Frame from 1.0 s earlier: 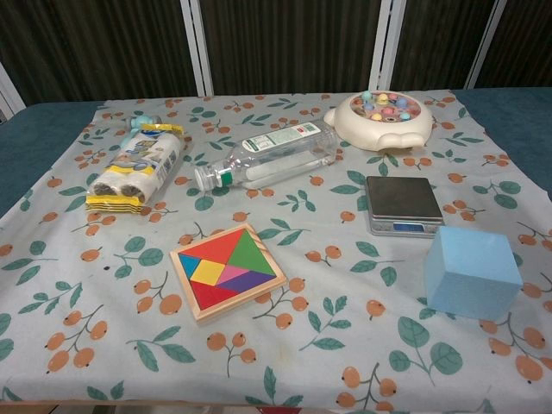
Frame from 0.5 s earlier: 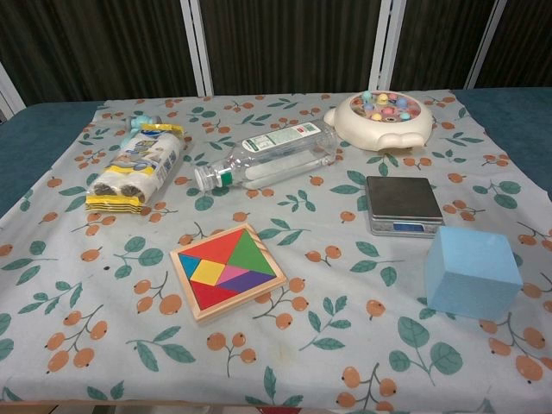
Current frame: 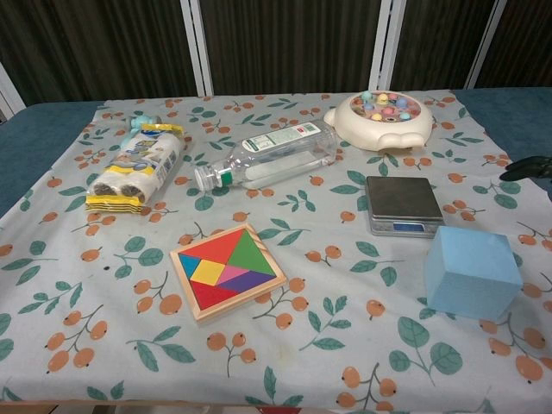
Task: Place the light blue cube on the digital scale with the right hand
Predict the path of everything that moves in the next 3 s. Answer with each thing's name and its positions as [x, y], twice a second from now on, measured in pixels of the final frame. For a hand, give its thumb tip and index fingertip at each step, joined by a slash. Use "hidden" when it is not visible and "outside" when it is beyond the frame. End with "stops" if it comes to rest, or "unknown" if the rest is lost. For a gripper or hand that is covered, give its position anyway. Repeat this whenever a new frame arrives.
light blue cube: [472, 273] [472, 273] [475, 234] [459, 175] [431, 163] [424, 178] [420, 177]
right robot hand: [550, 274]/[500, 178] [492, 304]/[427, 211] [476, 253]/[442, 188] [453, 187]/[438, 137] [428, 170]/[417, 121] [441, 177]/[422, 106] [474, 169]/[454, 72]

